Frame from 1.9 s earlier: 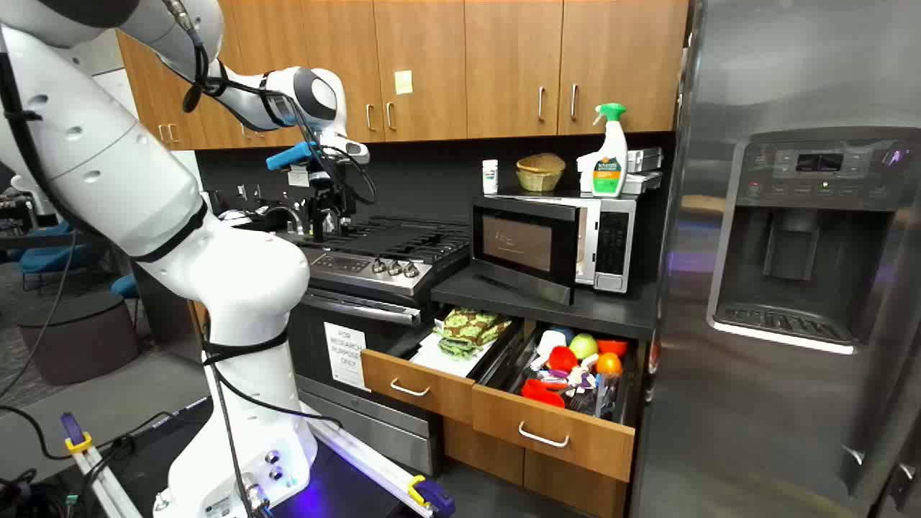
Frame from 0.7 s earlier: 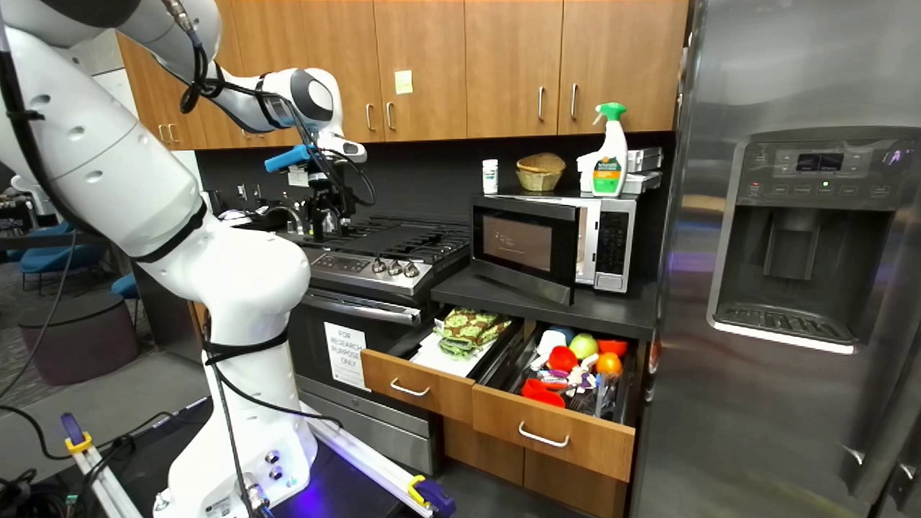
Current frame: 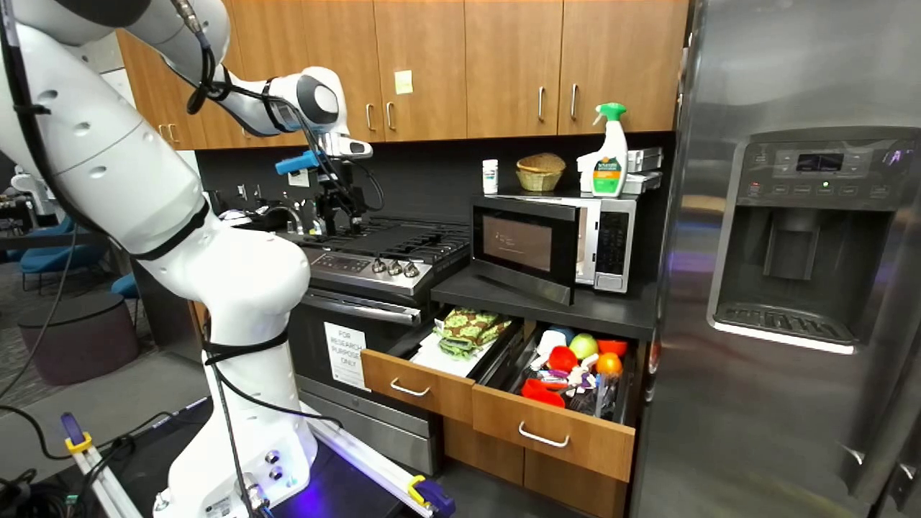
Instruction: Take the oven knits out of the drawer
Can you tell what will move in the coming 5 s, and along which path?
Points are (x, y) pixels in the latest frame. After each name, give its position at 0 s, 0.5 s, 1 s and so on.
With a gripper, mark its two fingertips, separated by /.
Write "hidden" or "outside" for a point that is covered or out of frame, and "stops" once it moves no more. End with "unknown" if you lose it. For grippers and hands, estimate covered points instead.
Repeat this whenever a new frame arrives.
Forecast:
gripper: (355, 236)/(332, 236) (365, 242)/(344, 242) (370, 252)/(354, 250) (372, 256)/(358, 255) (390, 249)/(372, 248) (399, 247)/(378, 245) (404, 249)/(382, 248) (403, 256)/(382, 254) stops

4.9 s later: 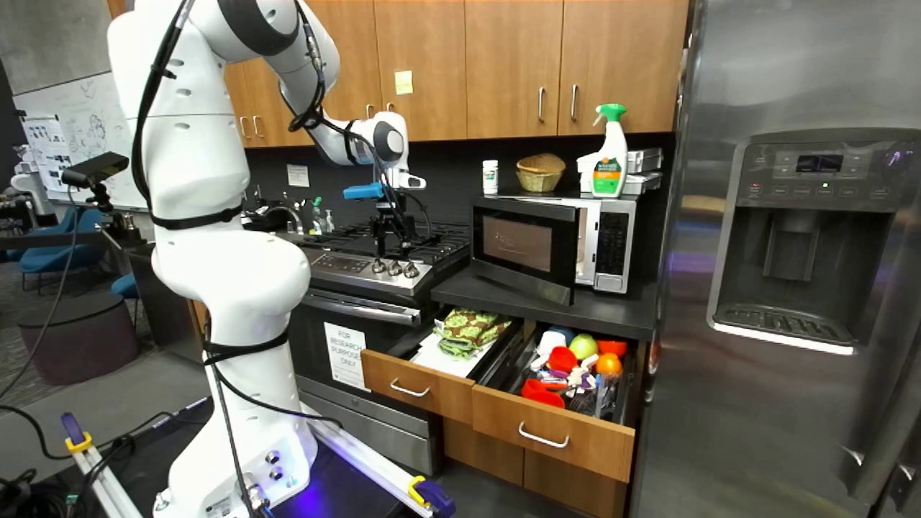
gripper: (403, 257)/(382, 255) (403, 257)/(382, 255) (403, 257)/(382, 255) (403, 258)/(382, 256) (413, 269)/(392, 266) (424, 288)/(403, 284) (416, 314)/(396, 310) (437, 318)/(417, 316) (447, 320)/(428, 318) (458, 324)/(435, 320) (450, 328)/(425, 322)

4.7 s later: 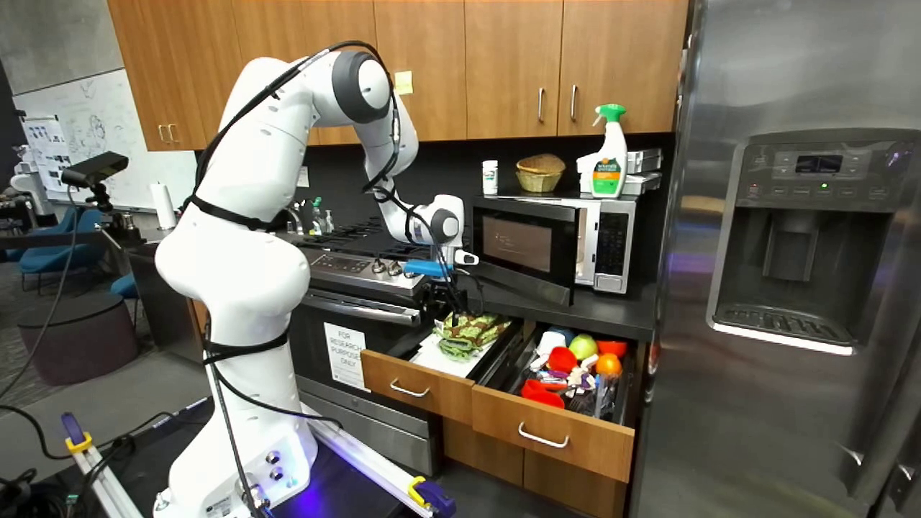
gripper: (454, 326)/(430, 320) (446, 333)/(421, 327) (446, 340)/(421, 334) (453, 337)/(429, 333) (457, 337)/(434, 334) (450, 338)/(439, 337) (448, 337)/(444, 336) (447, 333)/(445, 333) (448, 321)/(446, 321) (448, 307)/(446, 307) (443, 297)/(441, 296)

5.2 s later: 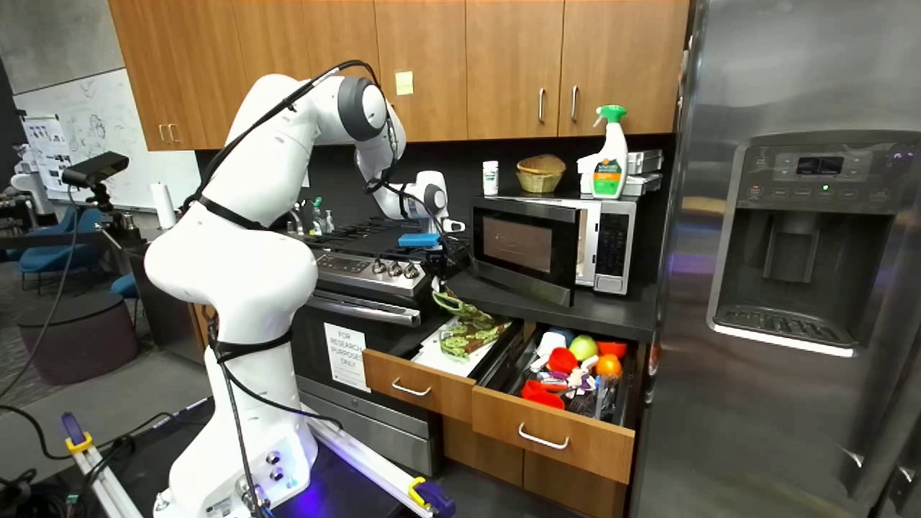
green and brown patterned oven mitt: (462, 308) (455, 303) (449, 299) (445, 296) (440, 292) (435, 286) (432, 277) (426, 268) (416, 261) (417, 256) (418, 254)
gripper: (442, 290)/(439, 290) (438, 280)/(436, 280) (436, 274)/(434, 274) (432, 272)/(429, 271) (426, 267)/(423, 267) (422, 258)/(419, 257) (420, 246)/(417, 246) (422, 236)/(420, 236) (422, 230)/(420, 230) (423, 224)/(421, 223) (424, 216)/(422, 216)

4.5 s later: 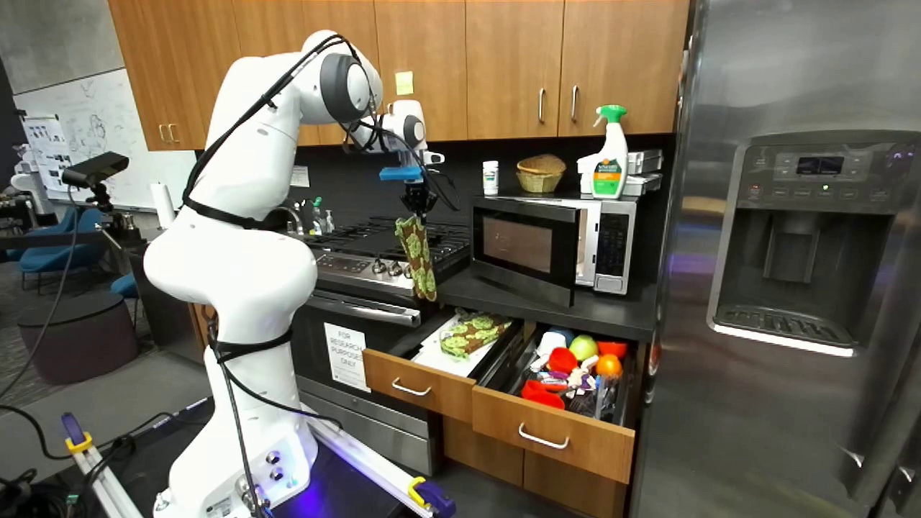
green and brown patterned oven mitt: (417, 256) (418, 254) (418, 252) (419, 251) (418, 251) (417, 251) (415, 250) (414, 249) (415, 254) (420, 275) (426, 304)
gripper: (423, 223)/(421, 223) (424, 216)/(422, 216) (422, 213)/(419, 213) (414, 223)/(412, 223) (410, 226)/(408, 225) (411, 219)/(408, 218) (408, 216)/(405, 216) (405, 217)/(403, 217) (402, 224)/(399, 224) (407, 227)/(395, 227) (416, 223)/(395, 223)

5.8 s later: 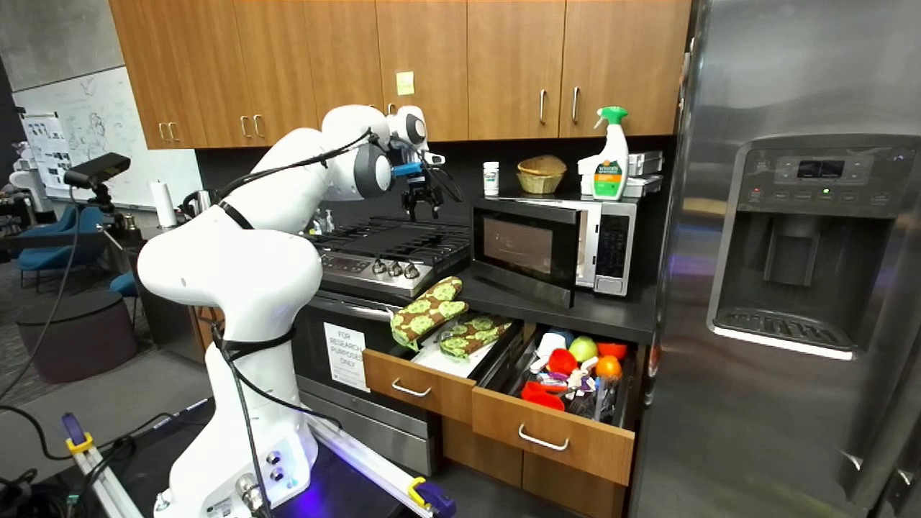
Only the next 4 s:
gripper: (434, 217)/(413, 219) (441, 202)/(420, 205) (444, 192)/(423, 192) (442, 190)/(422, 190) (437, 196)/(417, 197) (430, 202)/(409, 203) (417, 215)/(396, 214) (404, 245)/(382, 243) (392, 263)/(370, 259)

